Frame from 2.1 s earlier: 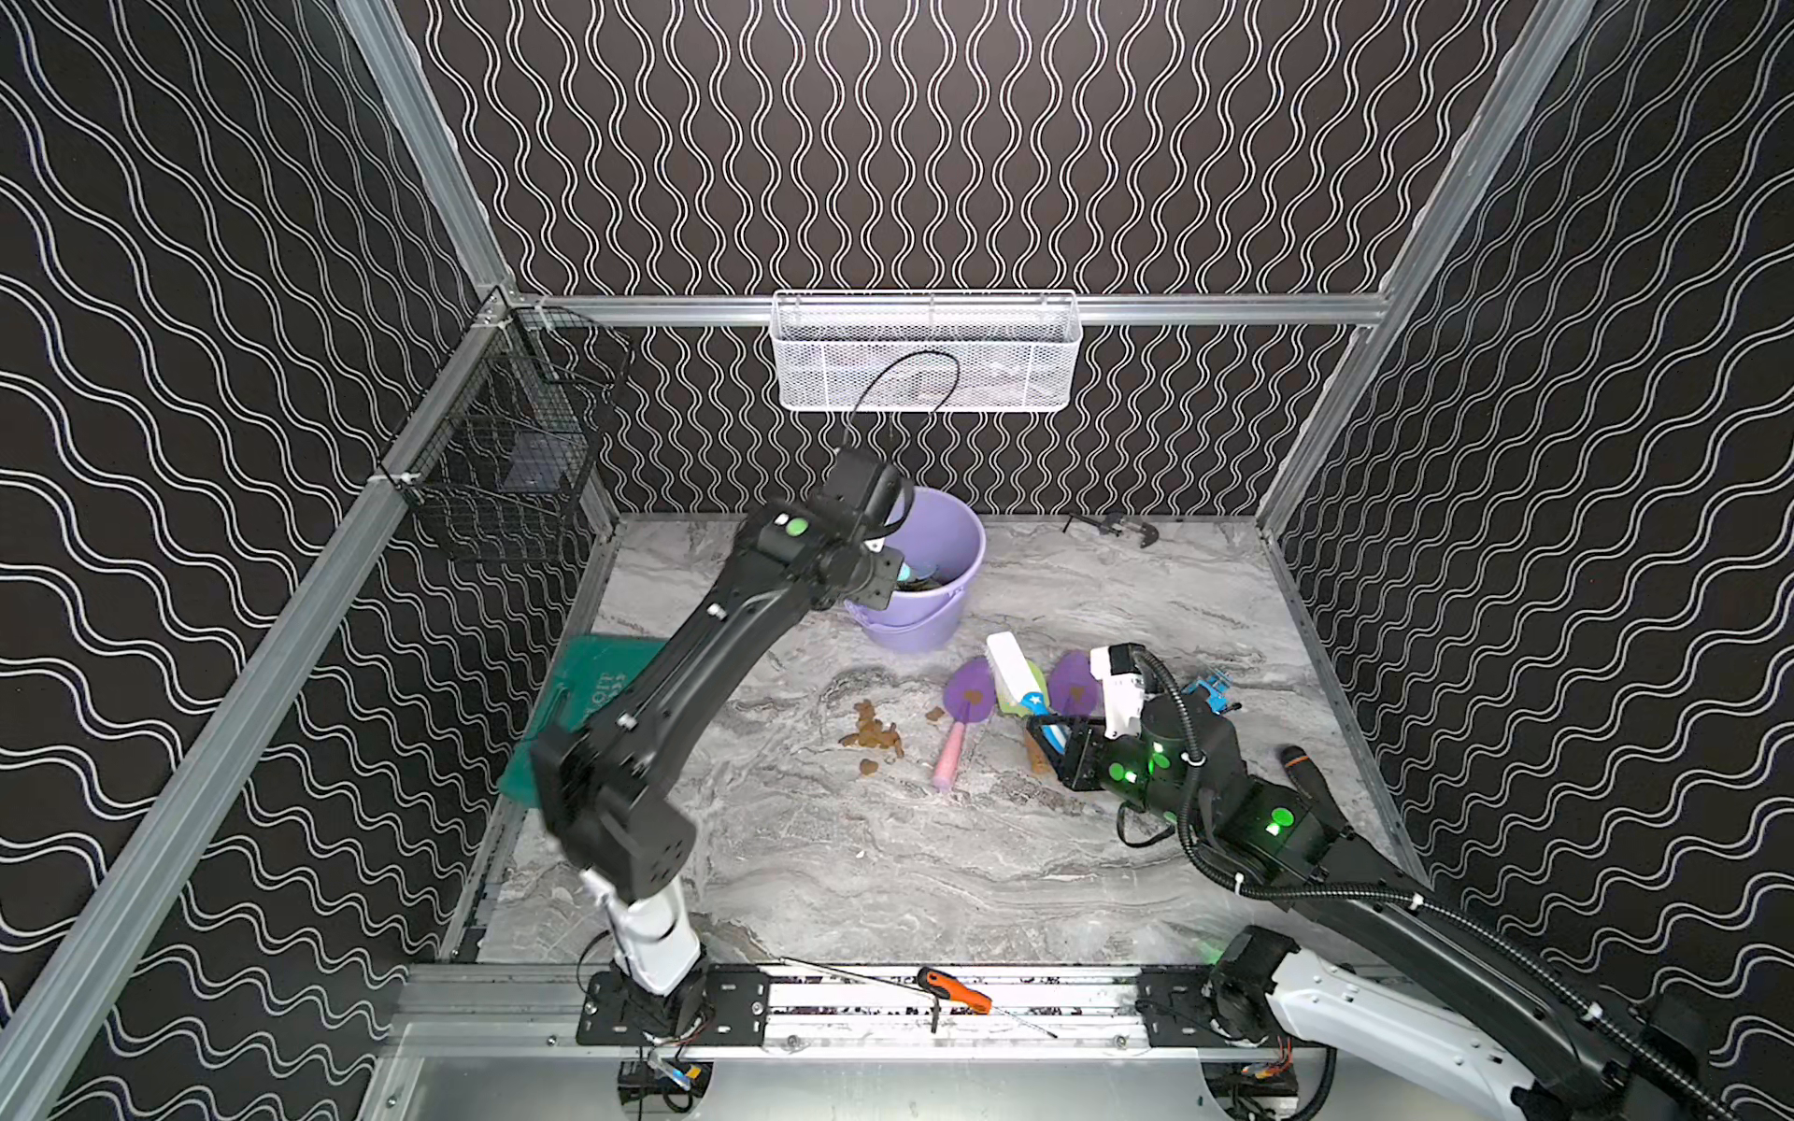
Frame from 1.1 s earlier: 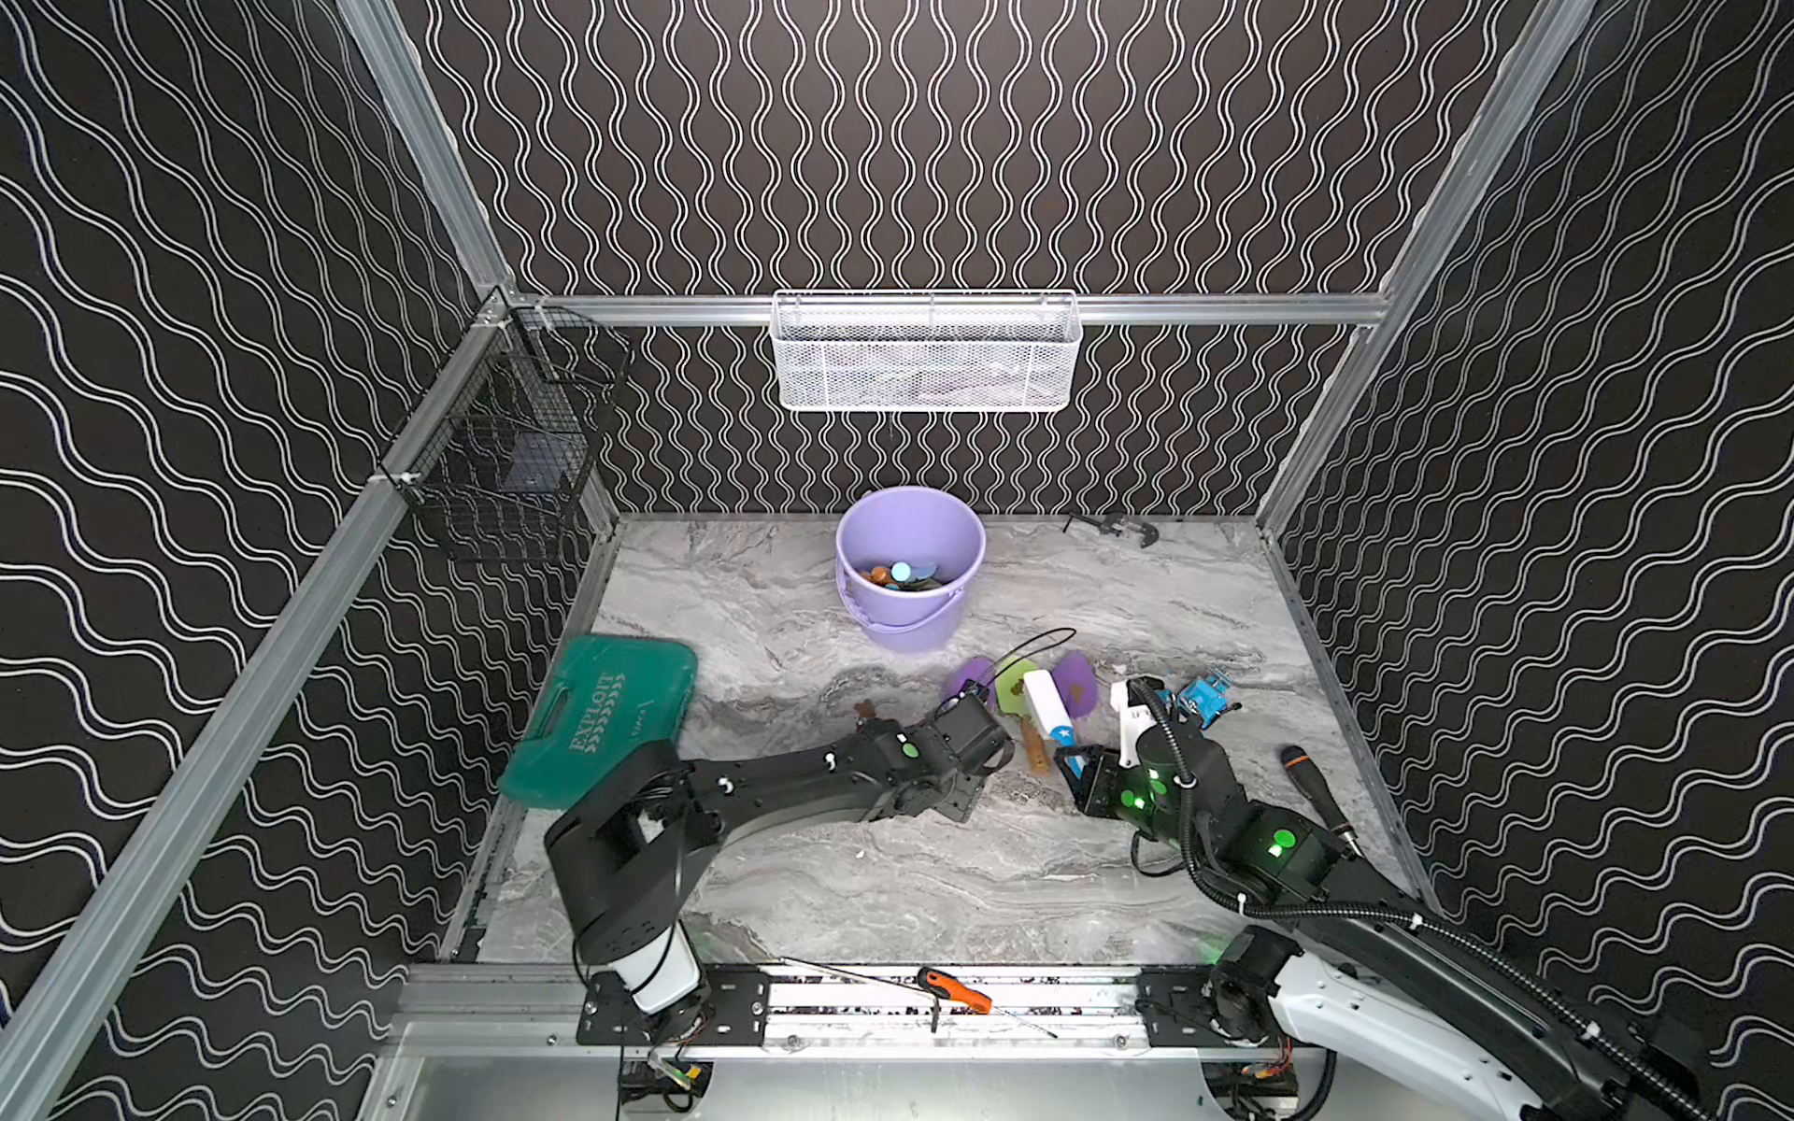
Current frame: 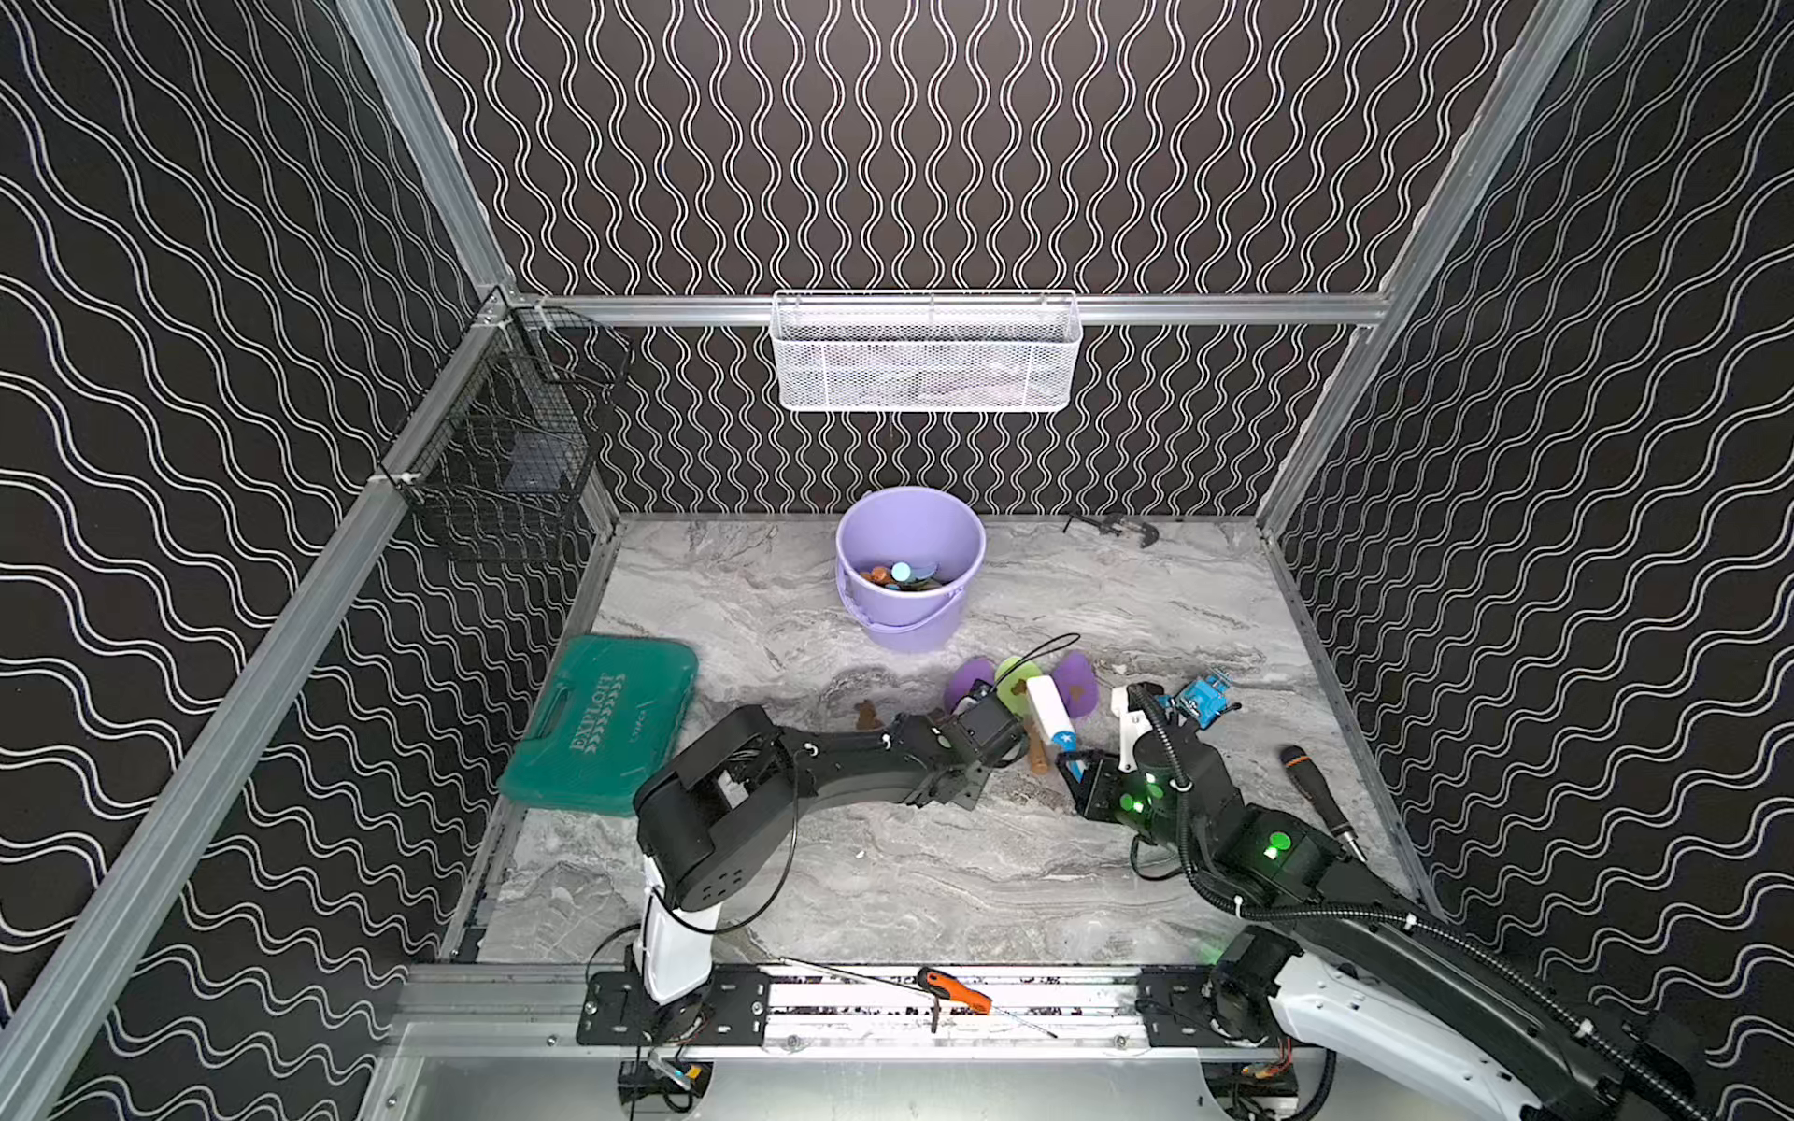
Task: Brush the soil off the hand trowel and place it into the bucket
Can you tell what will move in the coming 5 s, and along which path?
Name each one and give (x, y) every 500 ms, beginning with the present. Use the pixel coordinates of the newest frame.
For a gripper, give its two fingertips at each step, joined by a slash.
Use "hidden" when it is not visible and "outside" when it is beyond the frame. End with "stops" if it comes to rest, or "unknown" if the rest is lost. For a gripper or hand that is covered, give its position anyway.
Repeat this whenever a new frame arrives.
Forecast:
purple trowel with pink handle: (964, 715) (953, 712) (945, 723) (914, 733) (883, 743) (880, 745) (880, 748) (880, 751) (878, 751) (876, 751) (891, 747)
white brush with blue handle: (1062, 731) (1062, 731) (1048, 717) (997, 740) (945, 762) (939, 745) (947, 731) (934, 748) (921, 762) (935, 746) (987, 710)
robot's left gripper: (934, 758)/(961, 772) (930, 759)/(939, 764) (918, 763)/(932, 770) (872, 780)/(887, 788) (854, 780)/(869, 788) (847, 784)/(862, 793) (842, 791)/(857, 799) stops
robot's right gripper: (1059, 759)/(1070, 761) (1059, 758)/(1070, 760) (1049, 747)/(1059, 747) (986, 763)/(994, 762) (950, 783)/(959, 781) (939, 766)/(949, 762) (948, 757)/(959, 755) (927, 782)/(938, 780) (928, 767)/(939, 765) (942, 757)/(953, 756) (979, 735)/(990, 735)

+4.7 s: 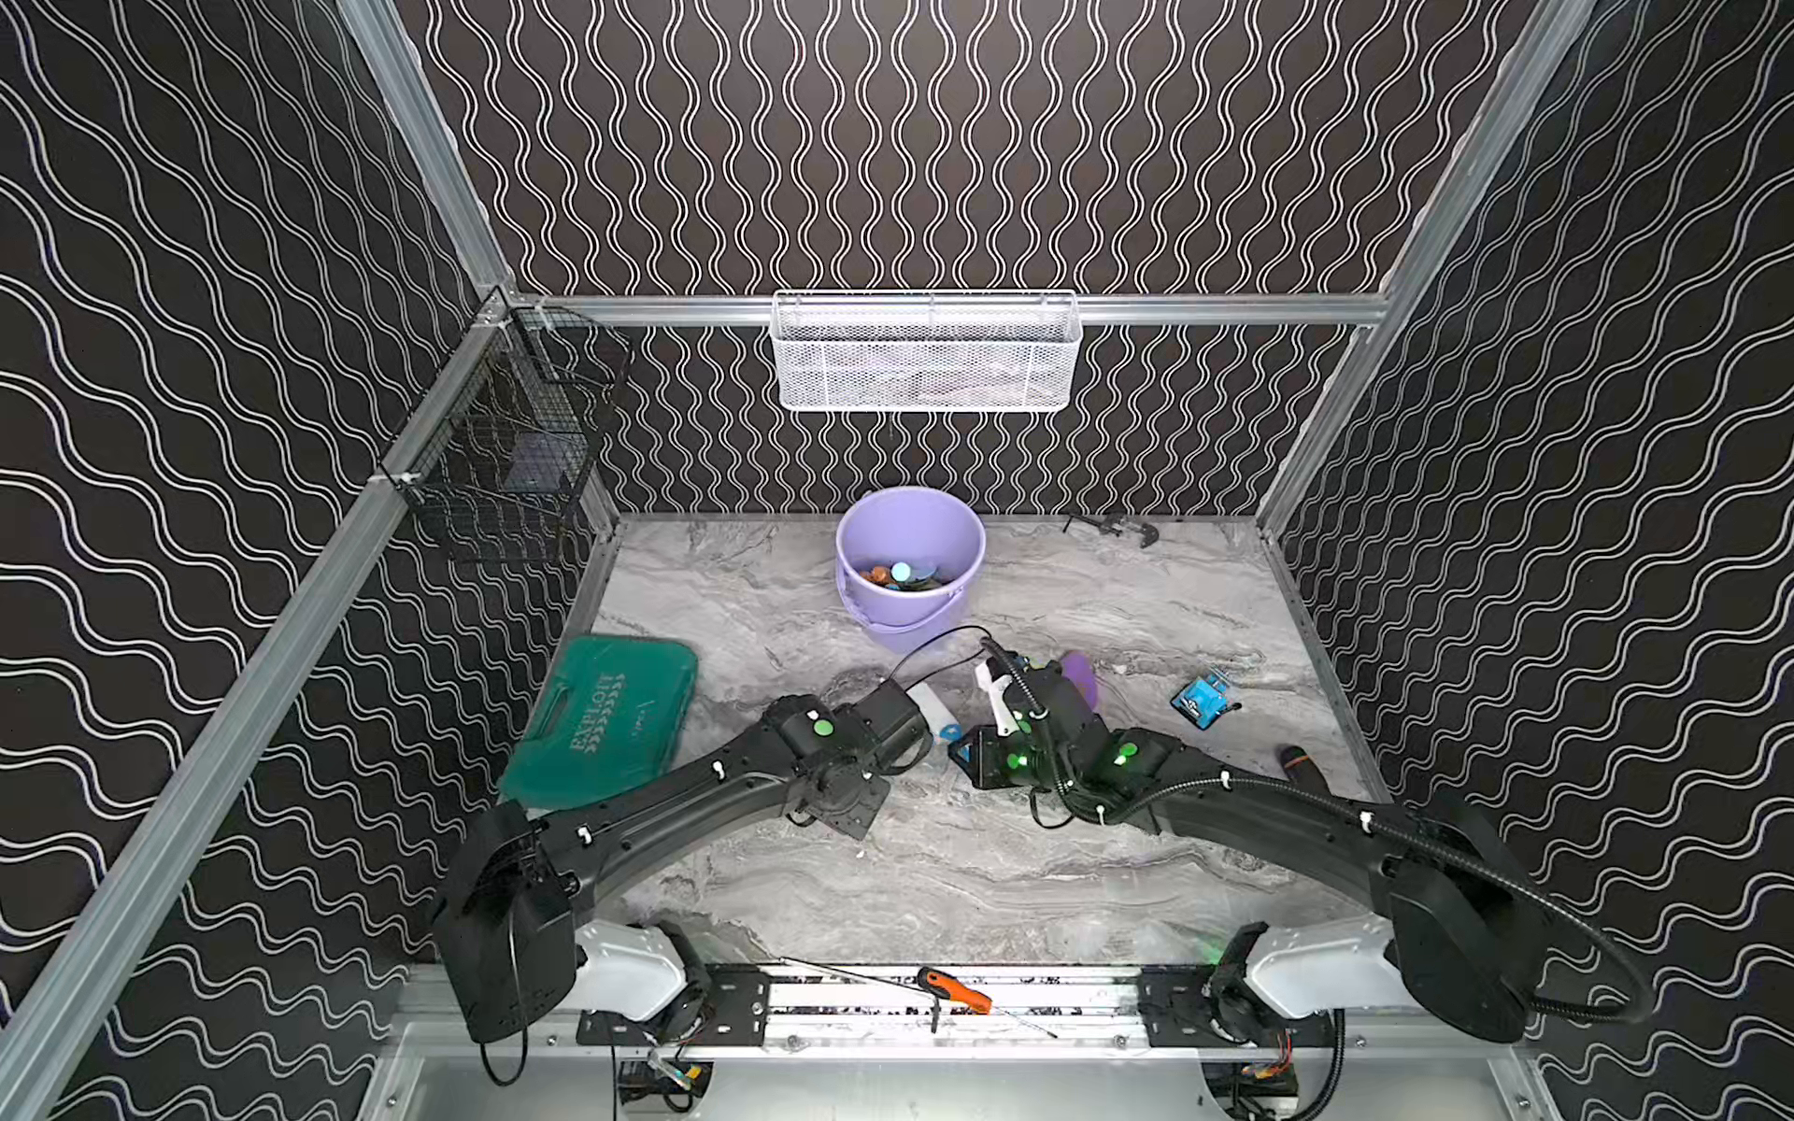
purple trowel with pink handle: (875, 751) (899, 733) (906, 680) (908, 676) (906, 678) (908, 678) (905, 682) (891, 710) (882, 730) stops
white brush with blue handle: (947, 731) (1008, 701) (1032, 691) (1006, 684) (991, 678) (986, 690) (990, 708) (978, 701) (968, 677) (954, 709) (949, 749)
robot's left gripper: (832, 797)/(847, 806) (885, 789)/(897, 788) (901, 701)/(901, 692) (898, 712)/(898, 702) (900, 712)/(900, 703) (900, 713)/(900, 703) (896, 712)/(899, 704) (879, 763)/(885, 756) (851, 756)/(862, 752) (850, 792)/(866, 799) (844, 788)/(859, 796)
robot's right gripper: (951, 750)/(962, 750) (1020, 718)/(1030, 719) (1035, 720)/(1042, 721) (1016, 711)/(1019, 713) (998, 705)/(1000, 707) (991, 717)/(993, 720) (996, 732)/(1001, 735) (982, 718)/(987, 721) (983, 707)/(988, 710) (949, 743)/(958, 743) (943, 765)/(952, 765)

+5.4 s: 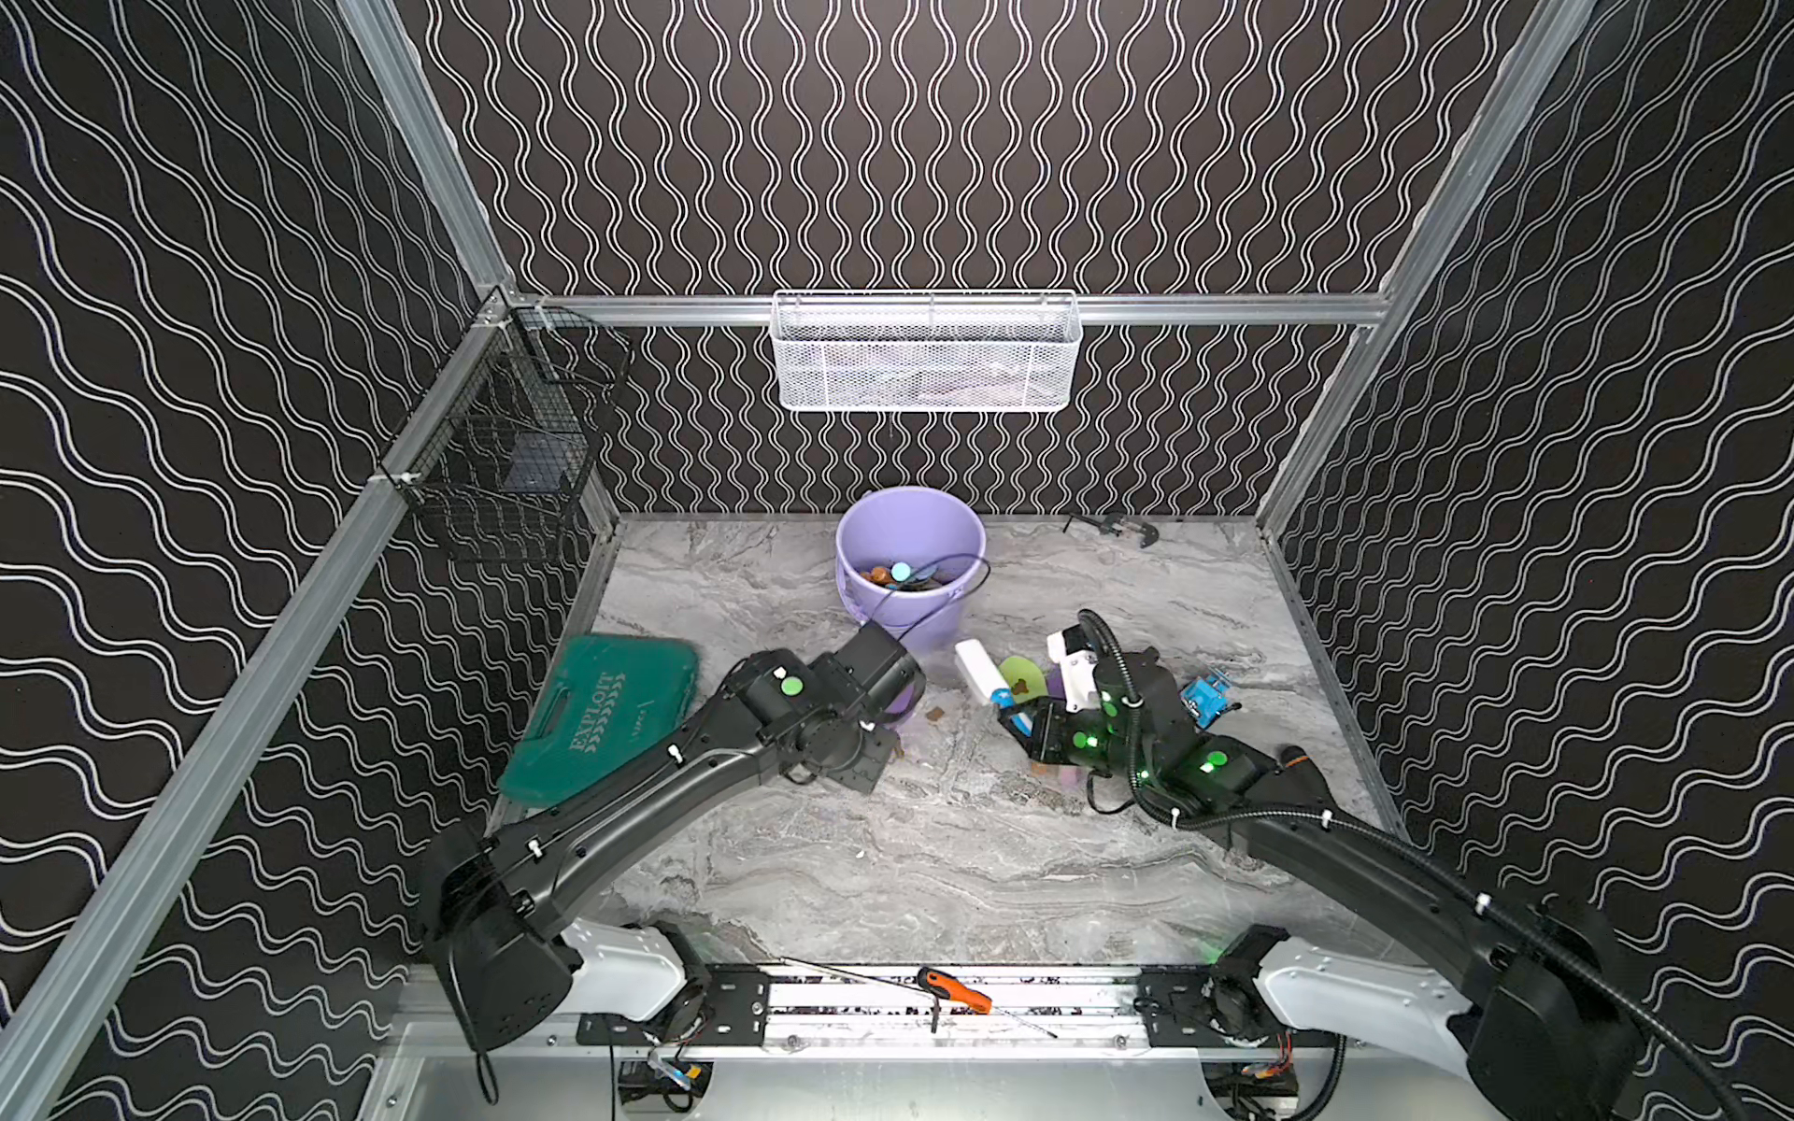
purple trowel with pink handle: (889, 706) hidden hidden (899, 565) stops
white brush with blue handle: (998, 695) (1026, 712) (1035, 710) (1051, 712) (1093, 725) (1115, 738) (1121, 743) (1121, 743) (1120, 745) (1098, 737) (1047, 735)
robot's left gripper: (847, 751)/(863, 759) (850, 608)/(865, 613) (865, 563)/(884, 568) (838, 561)/(871, 570) (923, 706)/(967, 719) (982, 728)/(1025, 741) (1008, 730)/(1049, 742) (1011, 737)/(1048, 748) (992, 734)/(1017, 741) (975, 719)/(988, 723) (889, 750)/(903, 757)
robot's right gripper: (999, 716)/(1009, 718) (1030, 739)/(1040, 740) (1032, 739)/(1042, 741) (1051, 729)/(1061, 731) (1089, 747)/(1100, 750) (1108, 764)/(1120, 767) (1114, 764)/(1125, 769) (1115, 764)/(1126, 768) (1112, 767)/(1123, 771) (1103, 762)/(1114, 765) (1033, 755)/(1041, 756)

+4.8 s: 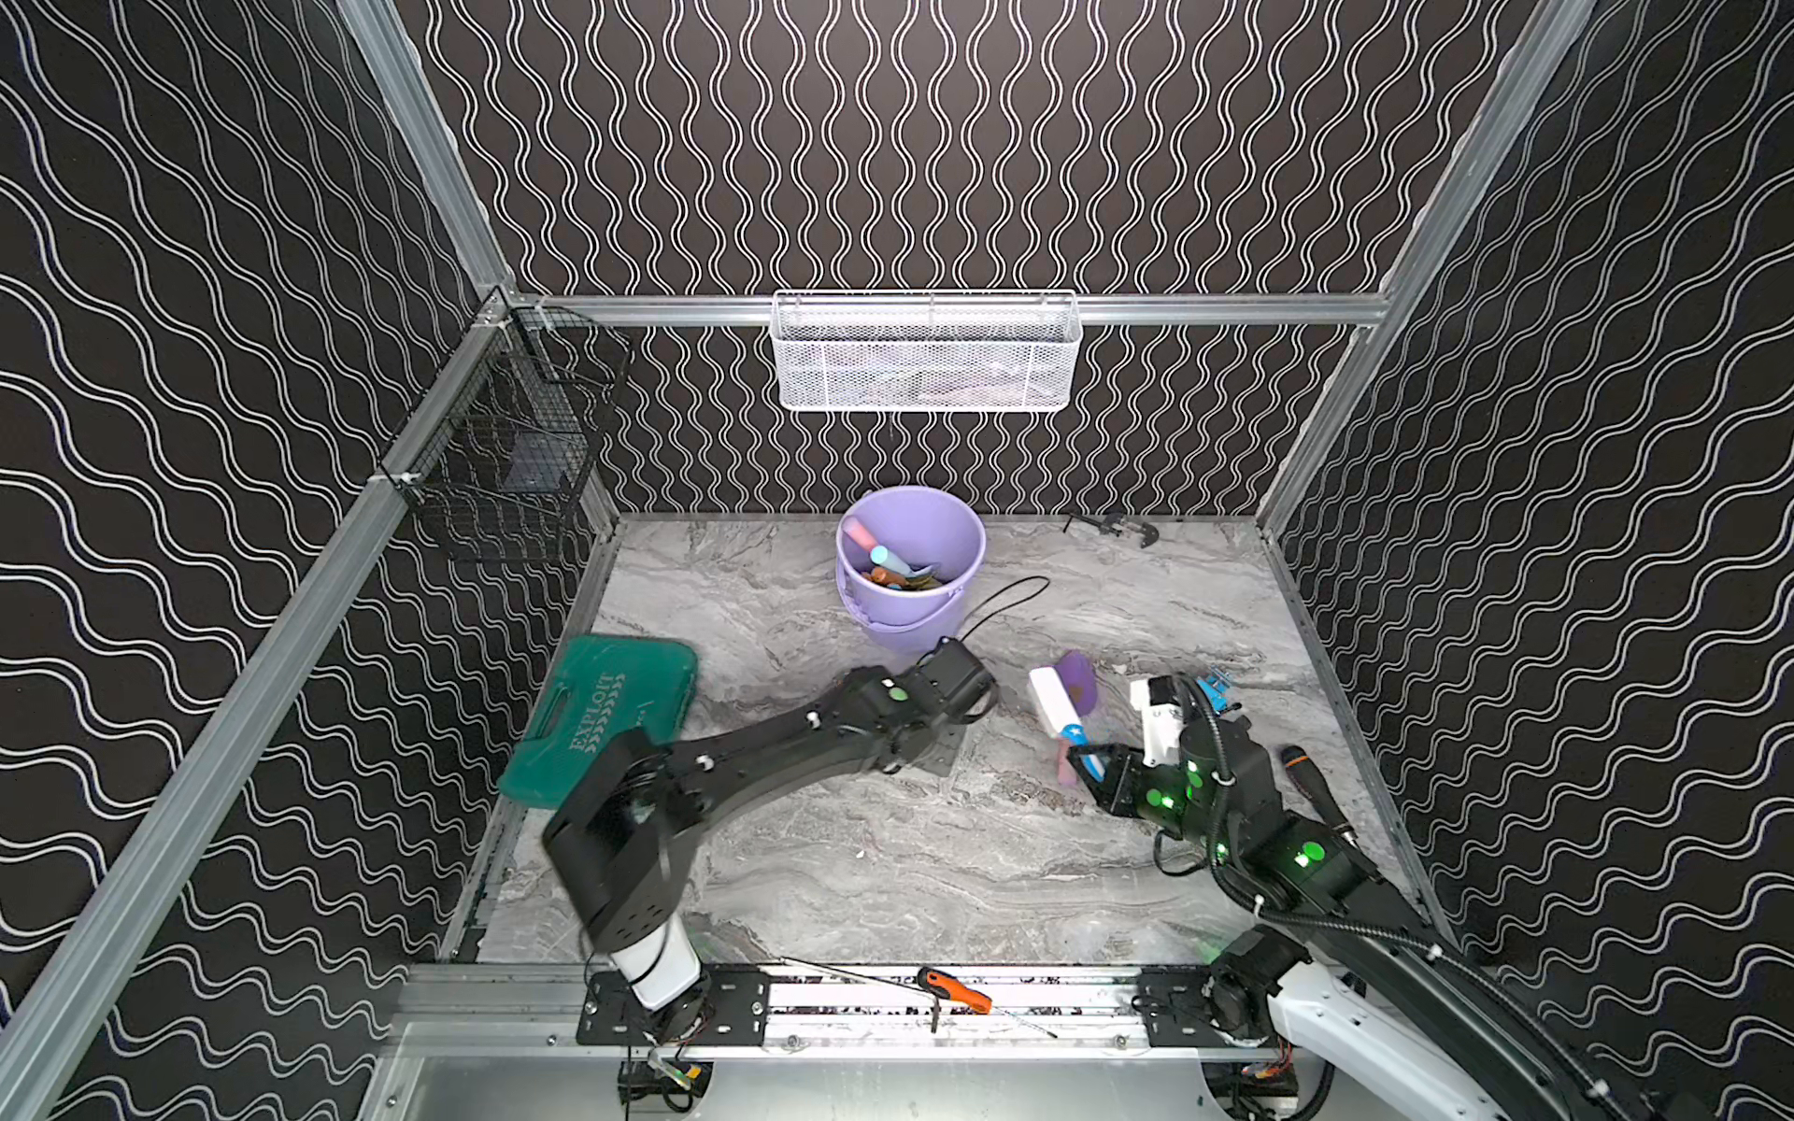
green trowel with wooden handle: hidden hidden (896, 735) (889, 739) (883, 743) (881, 744) (880, 746) (870, 750) (870, 743) (880, 709) (878, 701)
white brush with blue handle: (1071, 729) (1010, 744) (956, 751) (931, 745) (919, 759) (926, 752) (942, 737) (1003, 715) (1017, 717) (990, 709) (957, 715)
robot's left gripper: (918, 734)/(931, 740) (863, 770)/(876, 778) (861, 771)/(874, 780) (844, 779)/(858, 788) (833, 784)/(846, 793) (830, 782)/(843, 791) (829, 788)/(842, 797) (838, 796)/(851, 800) (854, 775)/(862, 770) (873, 737)/(876, 729) (875, 726)/(877, 717)
robot's right gripper: (1069, 753)/(1078, 755) (1014, 749)/(1021, 750) (950, 780)/(959, 779) (951, 751)/(961, 750) (922, 774)/(931, 772) (918, 764)/(927, 762) (952, 760)/(961, 760) (1011, 733)/(1019, 734) (1031, 742)/(1038, 744) (996, 739)/(999, 740) (973, 738)/(976, 739)

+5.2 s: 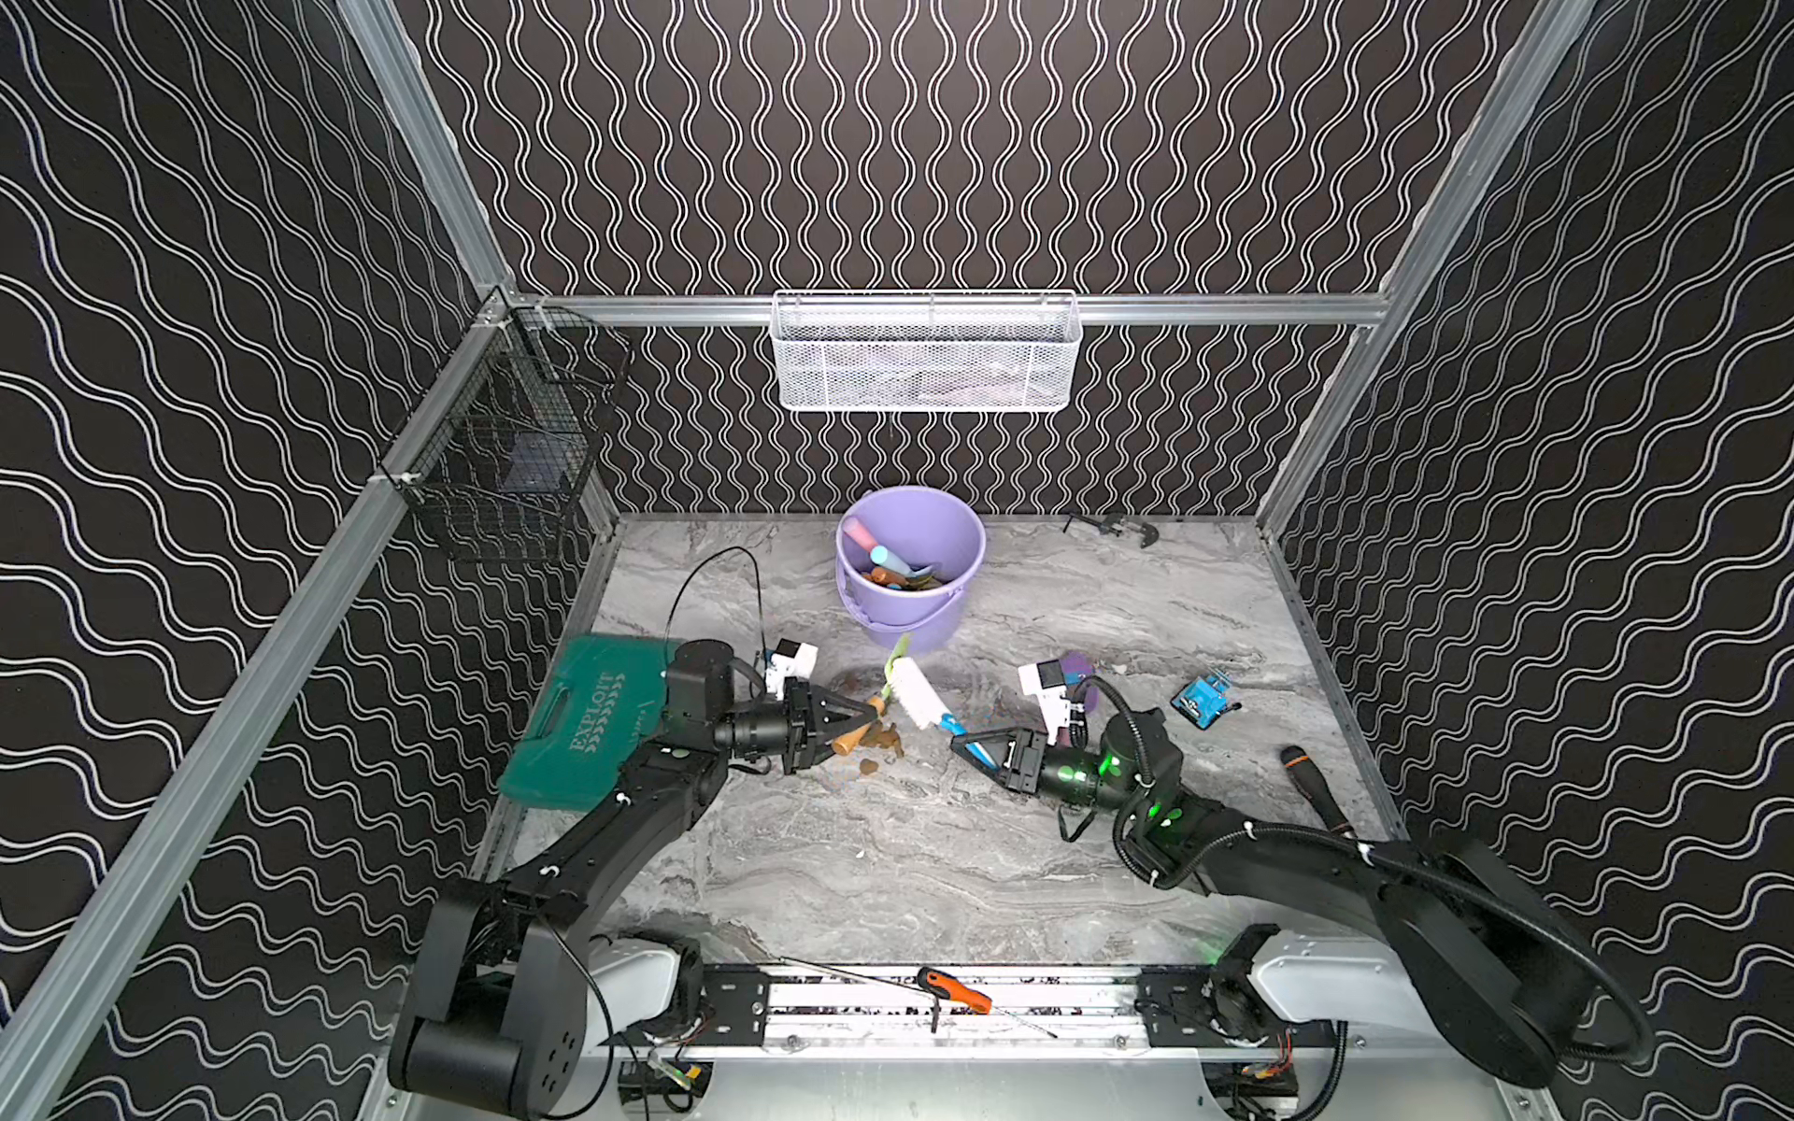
green trowel with wooden handle: (877, 698) (882, 708) (885, 730) (878, 740) (886, 706) hidden hidden hidden (914, 569) stops
white brush with blue handle: (942, 717) (940, 734) (929, 728) (917, 749) (967, 716) (1006, 731) (1037, 721) (1068, 711) (1118, 715) (1154, 732) (1152, 743)
robot's left gripper: (874, 725)/(876, 716) (865, 713)/(871, 706) (864, 773)/(877, 777) (832, 776)/(845, 784) (834, 722)/(849, 730) (876, 589)/(890, 596) (890, 575)/(903, 581) (879, 568)/(900, 577) (958, 740)/(990, 756) (1044, 743)/(1083, 763) (1052, 747)/(1090, 769)
robot's right gripper: (952, 745)/(955, 747) (962, 746)/(965, 747) (951, 709)/(956, 710) (919, 766)/(927, 766) (971, 737)/(980, 739) (1007, 755)/(1016, 757) (1013, 758)/(1022, 760) (1026, 741)/(1035, 743) (1115, 747)/(1126, 751) (1151, 750)/(1161, 757) (1142, 757)/(1152, 763)

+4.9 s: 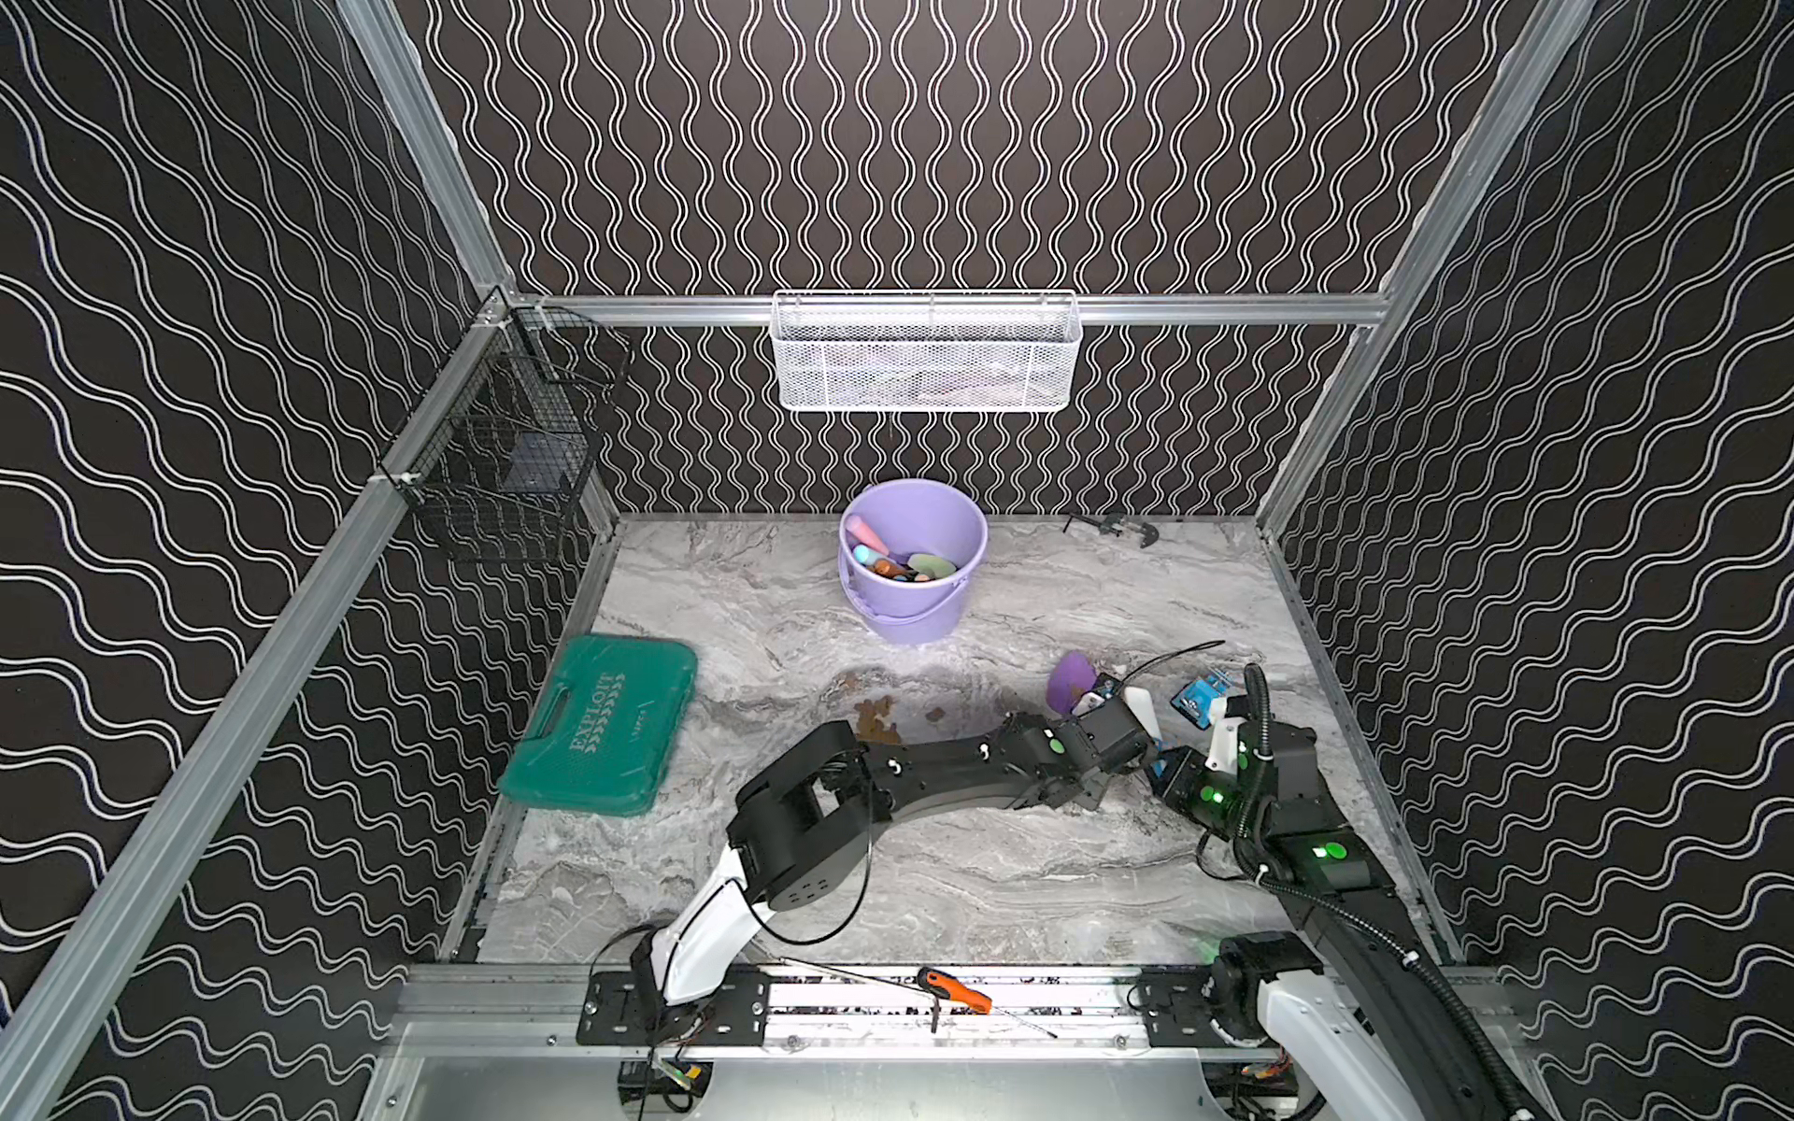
purple trowel with pink handle: (1071, 709) (1071, 709) (1065, 708) (1011, 697) (923, 719) (883, 740) stops
white brush with blue handle: (1152, 743) (1150, 743) (1146, 742) (1123, 722) (1057, 707) (975, 754) (936, 740) (931, 757) (923, 757) stops
robot's left gripper: (1053, 745)/(1094, 769) (1042, 750)/(1072, 767) (1044, 747)/(1055, 753) (969, 733)/(984, 742) (855, 777)/(871, 788) (842, 787)/(858, 797) stops
robot's right gripper: (1142, 758)/(1152, 764) (1143, 759)/(1152, 765) (1140, 759)/(1149, 766) (1125, 742)/(1132, 747) (1061, 730)/(1067, 731) (981, 780)/(990, 779) (942, 761)/(952, 760) (933, 773)/(942, 771) (947, 745)/(959, 743) (937, 755)/(948, 753) (921, 780)/(930, 778)

